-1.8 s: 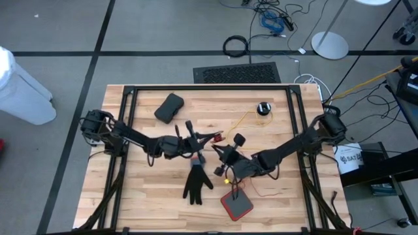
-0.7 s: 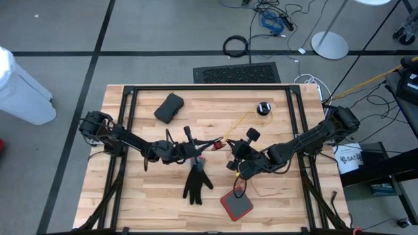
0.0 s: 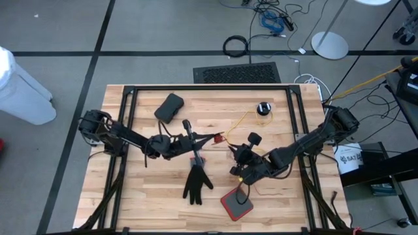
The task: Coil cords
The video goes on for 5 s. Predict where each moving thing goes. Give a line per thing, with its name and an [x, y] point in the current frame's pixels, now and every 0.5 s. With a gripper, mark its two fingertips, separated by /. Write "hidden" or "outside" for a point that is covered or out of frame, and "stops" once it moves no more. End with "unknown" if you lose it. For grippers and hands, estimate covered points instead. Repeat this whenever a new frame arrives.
loose red wire: [246, 172] [244, 172] [242, 172] [232, 168] [228, 168] [225, 168] stops
robot's right gripper: [229, 145]/[230, 144] [231, 148]/[232, 147] [230, 146]/[230, 145] [218, 144]/[218, 144] [210, 143]/[210, 143] [210, 145]/[210, 145] [218, 143]/[218, 143] [226, 147]/[227, 147] [224, 150]/[226, 146] [219, 145]/[222, 141] [218, 144]/[221, 140]

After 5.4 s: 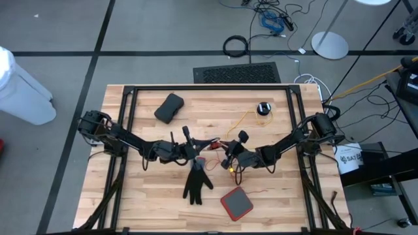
spool of red wire: [215, 144] [215, 141] [215, 136] [215, 135] [214, 134] [213, 134] [210, 137] [210, 144] [208, 147] [208, 146] [204, 142]
robot's left gripper: [211, 142]/[211, 142] [211, 138]/[211, 138] [211, 132]/[211, 132] [211, 131]/[211, 131] [211, 131]/[211, 131] [211, 132]/[211, 132] [209, 138]/[209, 138] [208, 144]/[208, 144] [206, 144]/[206, 144] [205, 143]/[205, 143] [201, 139]/[201, 139]
robot's right gripper: [219, 142]/[220, 141] [218, 139]/[218, 139] [209, 138]/[209, 138] [206, 141]/[206, 141] [204, 140]/[204, 140] [204, 143]/[204, 143] [212, 144]/[212, 144] [223, 144]/[223, 144] [224, 142]/[224, 142] [221, 157]/[222, 153] [223, 157]/[223, 156]

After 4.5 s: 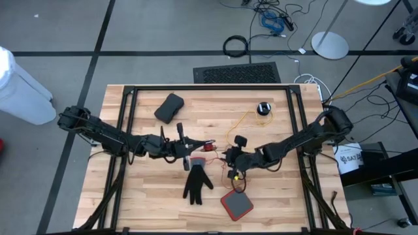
spool of red wire: [208, 146] [204, 142] stops
loose red wire: [223, 168] [218, 165] [215, 162] [215, 161] [214, 161] [213, 162] [214, 162] [214, 162] [217, 164] [228, 167] [240, 169]
robot's left gripper: [205, 143]/[205, 143] [201, 139]/[201, 139] [198, 136]/[198, 136] stops
robot's right gripper: [221, 157]/[222, 153] [223, 157]/[223, 156] [232, 160]/[232, 160] [226, 158]/[227, 153] [219, 149]/[220, 145] [216, 155]/[217, 152] [221, 156]/[221, 153] [218, 157]/[219, 154] [229, 160]/[229, 160] [252, 172]/[252, 172] [281, 191]/[281, 191]

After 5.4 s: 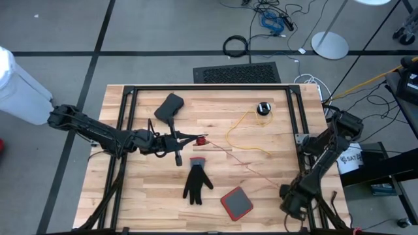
loose red wire: [250, 172] [254, 178] [251, 182] [245, 183] [239, 184] [239, 184] [240, 184] [243, 183] [247, 183] stops
robot's right gripper: [304, 204]/[304, 204] [315, 224]/[315, 224] [299, 232]/[300, 230] [262, 197]/[263, 192] [233, 172]/[235, 168] [224, 162]/[225, 158] [223, 164]/[224, 161] [235, 171]/[235, 171] [254, 176]/[254, 176] [262, 184]/[262, 183] [252, 178]/[253, 173]

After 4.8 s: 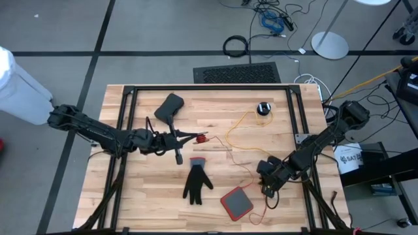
spool of red wire: [201, 138] [204, 138] [208, 137] [211, 138] [212, 138] [212, 138] [212, 136] [214, 135] stops
robot's left gripper: [198, 134]/[198, 134] [198, 132]/[198, 132] [204, 132]/[204, 132] [208, 134]/[208, 134] [208, 134]/[208, 134] [208, 134]/[208, 134] [211, 132]/[211, 132] stops
robot's right gripper: [260, 184]/[261, 180] [241, 167]/[242, 163] [229, 147]/[231, 143] [231, 141]/[232, 138] [230, 142]/[232, 139] [231, 142]/[232, 141] [219, 137]/[219, 137] [210, 139]/[210, 139] [209, 143]/[209, 143] [213, 141]/[213, 141] [222, 139]/[222, 139]

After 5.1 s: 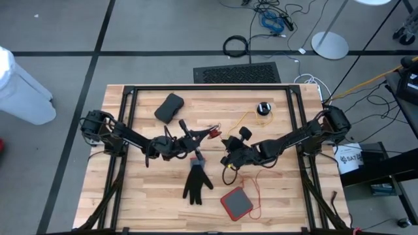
robot's right gripper: [222, 140]/[222, 140] [214, 145]/[214, 145] [210, 147]/[210, 147] [205, 146]/[205, 146] [213, 141]/[213, 141] [229, 137]/[229, 137] [226, 143]/[226, 143] [216, 148]/[216, 148] [206, 149]/[206, 149] [214, 141]/[214, 141] [229, 137]/[229, 137]

